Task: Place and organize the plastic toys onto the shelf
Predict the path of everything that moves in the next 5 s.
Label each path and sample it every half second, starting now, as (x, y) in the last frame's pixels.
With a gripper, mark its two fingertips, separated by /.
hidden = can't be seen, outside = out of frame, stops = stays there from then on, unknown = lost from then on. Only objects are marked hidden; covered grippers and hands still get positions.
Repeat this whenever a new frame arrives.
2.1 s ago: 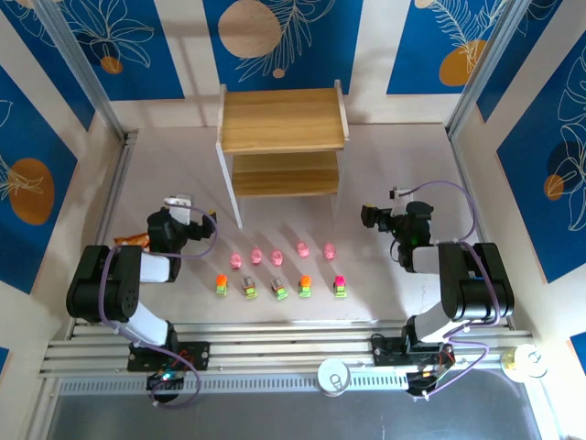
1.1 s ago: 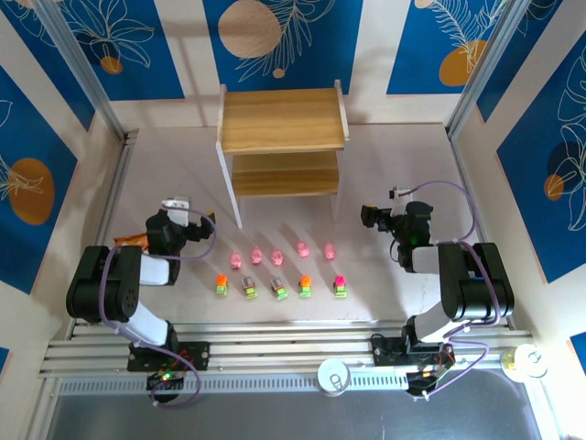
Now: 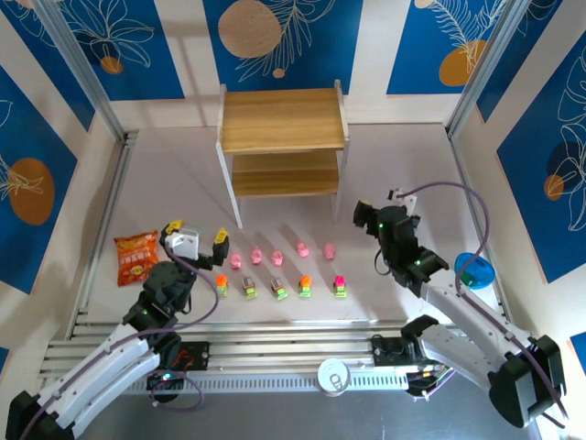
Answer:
robot's left gripper: (185, 222)/(221, 229) (194, 238)/(229, 246) (194, 241)/(229, 248) (193, 241)/(228, 248) (192, 242)/(227, 248) (193, 242)/(227, 249) (193, 242)/(227, 249) (193, 242)/(227, 249) (192, 242)/(227, 249) (199, 240)/(232, 248) (219, 241)/(249, 255)
robot's right gripper: (368, 203)/(402, 211) (338, 256)/(374, 255) (335, 279)/(364, 275) (336, 284)/(356, 282) (333, 289)/(349, 287) (333, 291)/(347, 289) (336, 291)/(349, 290) (336, 290)/(349, 289) (337, 288)/(347, 288) (335, 284)/(342, 284) (325, 254)/(332, 253)

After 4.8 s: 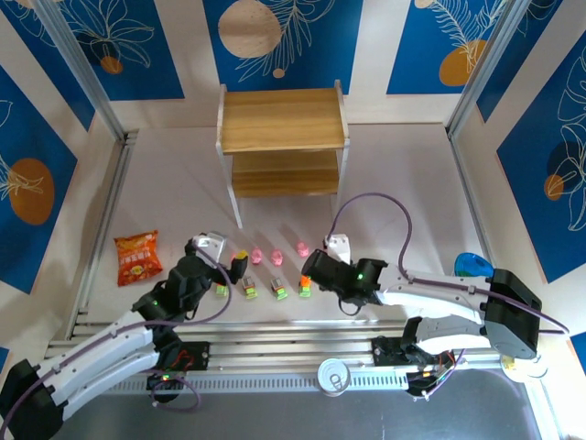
robot's left gripper: (211, 240)/(242, 252) (221, 240)/(251, 255) (223, 240)/(252, 255) (223, 240)/(253, 255) (223, 239)/(253, 254) (224, 240)/(253, 255) (224, 240)/(253, 255) (224, 240)/(253, 255) (224, 240)/(253, 255) (221, 239)/(252, 254) (230, 241)/(259, 257)
robot's right gripper: (327, 268)/(335, 267) (325, 228)/(332, 227) (313, 196)/(321, 196) (313, 194)/(320, 194) (318, 187)/(325, 187) (320, 183)/(327, 183) (319, 179)/(329, 180) (316, 179)/(330, 180) (314, 181)/(330, 182) (316, 199)/(332, 199) (301, 242)/(317, 240)

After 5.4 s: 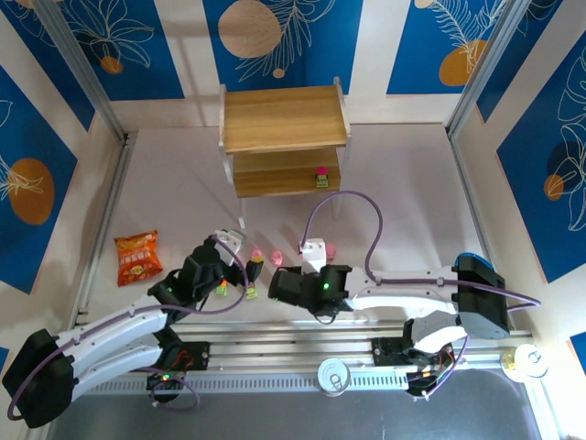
robot's right gripper: (302, 269)/(317, 267) (303, 286)/(317, 285) (301, 287)/(316, 287) (299, 285)/(314, 286) (299, 287)/(314, 288) (300, 288)/(313, 288) (301, 287)/(313, 288) (303, 287)/(312, 287) (304, 279)/(313, 278) (303, 247)/(312, 247) (297, 210)/(307, 210)

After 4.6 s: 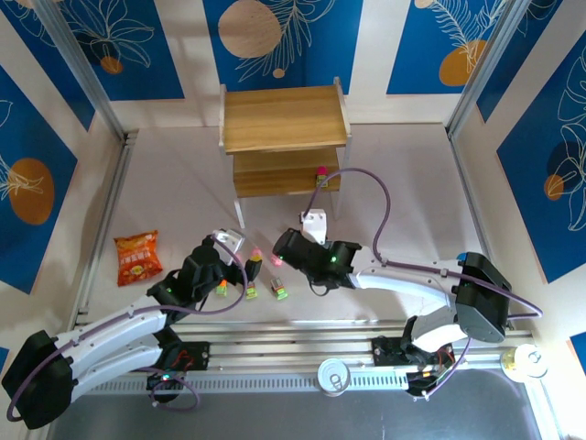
robot's right gripper: (302, 239)/(312, 238) (296, 203)/(305, 202) (299, 192)/(308, 191) (301, 189)/(310, 188) (299, 182)/(308, 182) (301, 180)/(313, 179) (299, 180)/(314, 179) (301, 188)/(318, 187) (298, 222)/(316, 219) (287, 265)/(307, 259) (278, 288)/(297, 281)

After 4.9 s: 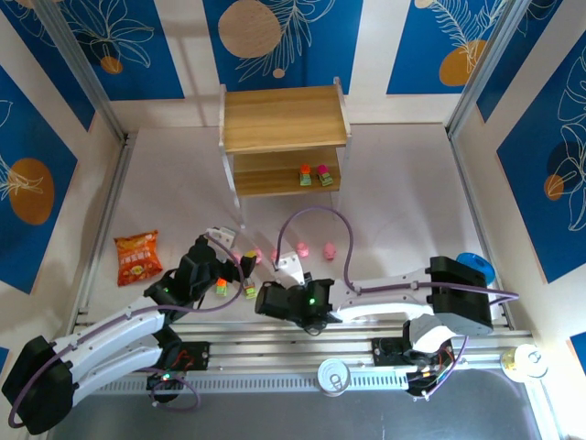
robot's left gripper: (220, 238)/(250, 251) (218, 237)/(248, 250) (218, 237)/(248, 250) (218, 237)/(248, 250) (218, 237)/(248, 250) (217, 237)/(248, 250) (220, 238)/(250, 251) (227, 238)/(255, 253) (234, 240)/(261, 256) (229, 239)/(258, 253) (221, 239)/(251, 251)
robot's right gripper: (280, 284)/(299, 277) (275, 296)/(293, 289) (274, 294)/(292, 288) (274, 291)/(289, 286) (277, 291)/(289, 286) (277, 290)/(287, 287) (284, 286)/(294, 283) (297, 259)/(308, 257) (293, 233)/(304, 231) (283, 208)/(294, 206) (282, 193)/(293, 191)

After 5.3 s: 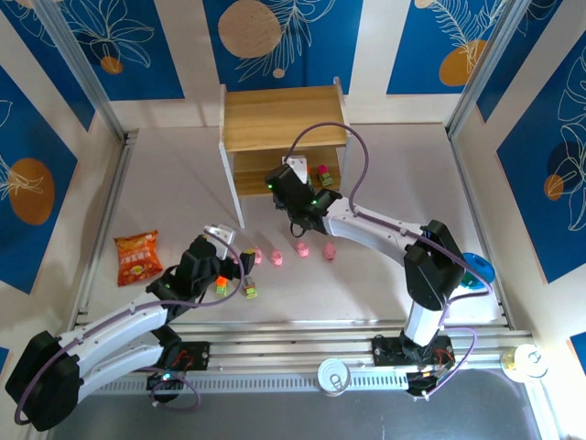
robot's left gripper: (218, 238)/(249, 249) (218, 238)/(248, 249) (217, 238)/(248, 249) (217, 238)/(248, 249) (217, 238)/(248, 249) (209, 237)/(241, 246) (200, 239)/(232, 245) (204, 241)/(236, 246) (207, 242)/(238, 247) (204, 242)/(235, 244) (184, 256)/(217, 251)
robot's right gripper: (286, 186)/(297, 186) (287, 180)/(298, 180) (282, 179)/(294, 178) (281, 181)/(295, 180) (284, 192)/(301, 190) (281, 218)/(297, 215) (269, 255)/(285, 251) (258, 283)/(273, 277) (250, 292)/(265, 286) stops

